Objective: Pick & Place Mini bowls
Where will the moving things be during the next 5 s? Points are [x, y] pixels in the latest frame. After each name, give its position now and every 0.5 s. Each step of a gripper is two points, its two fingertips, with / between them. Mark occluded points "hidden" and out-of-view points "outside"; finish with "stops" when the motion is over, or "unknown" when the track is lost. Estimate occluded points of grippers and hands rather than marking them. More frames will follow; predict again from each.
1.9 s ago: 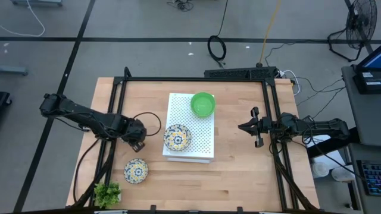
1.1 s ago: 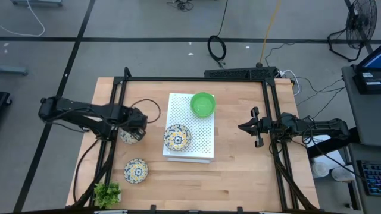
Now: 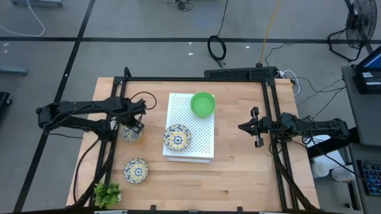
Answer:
patterned mini bowl: [132, 132] [135, 135] [136, 136] [137, 136] [138, 137] [142, 127] [144, 117] [153, 121] [169, 132] [176, 139] [176, 136]
robot's left gripper: [129, 124]/[132, 125] [130, 127]/[132, 129] [131, 125]/[136, 129] [130, 127]/[135, 130] [132, 131]/[132, 131] [135, 120]/[135, 120] [138, 109]/[138, 109] [148, 108]/[148, 108] [169, 121]/[169, 122] [171, 126]/[171, 126] [172, 121]/[173, 123]

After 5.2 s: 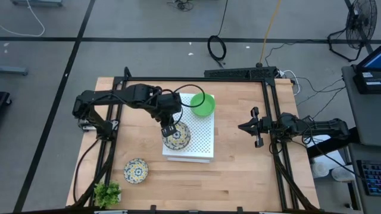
robot's left gripper: [172, 119]/[173, 122] [172, 119]/[173, 122] [173, 118]/[173, 121] [166, 119]/[167, 122] [156, 134]/[156, 138] [141, 153]/[143, 156] [132, 157]/[135, 158] [130, 157]/[137, 162] [130, 156]/[135, 162] [132, 159]/[137, 165] [133, 160]/[137, 166]

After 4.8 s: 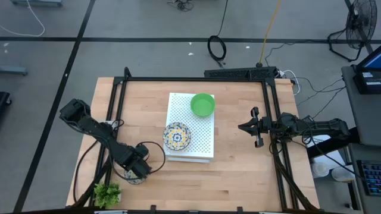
patterned mini bowl: [136, 172] [138, 174] [139, 173] [140, 173] [140, 173] [140, 173] [140, 173] [140, 174] [141, 173] [146, 174] [150, 167]
robot's left gripper: [132, 160]/[137, 166] [134, 161]/[136, 164] [135, 161]/[136, 163] [135, 162]/[136, 163] [135, 162]/[136, 163] [135, 162]/[136, 163] [135, 162]/[136, 163] [135, 162]/[136, 163] [136, 163]/[137, 164] [142, 163]/[142, 164] [147, 158]/[147, 158]

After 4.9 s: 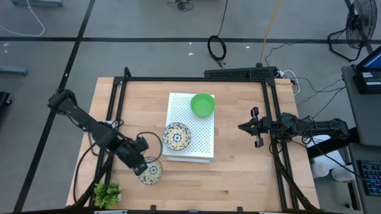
patterned mini bowl: [149, 171] [152, 152] [163, 143] [173, 134] [176, 133] [176, 135] stops
robot's left gripper: [146, 161]/[146, 161] [149, 142]/[149, 143] [155, 120]/[155, 120] [169, 122]/[169, 122] [171, 121]/[171, 121] [170, 123]/[170, 123] [172, 127]/[172, 127] [171, 125]/[173, 129] [173, 117]/[175, 122] [155, 97]/[155, 103] [142, 92]/[144, 99]

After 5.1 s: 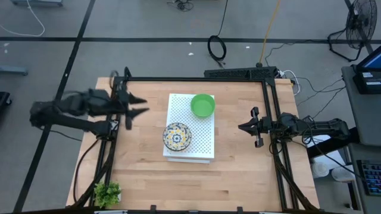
robot's left gripper: [148, 100]/[149, 107] [135, 104]/[135, 110] [148, 116]/[149, 122] stops

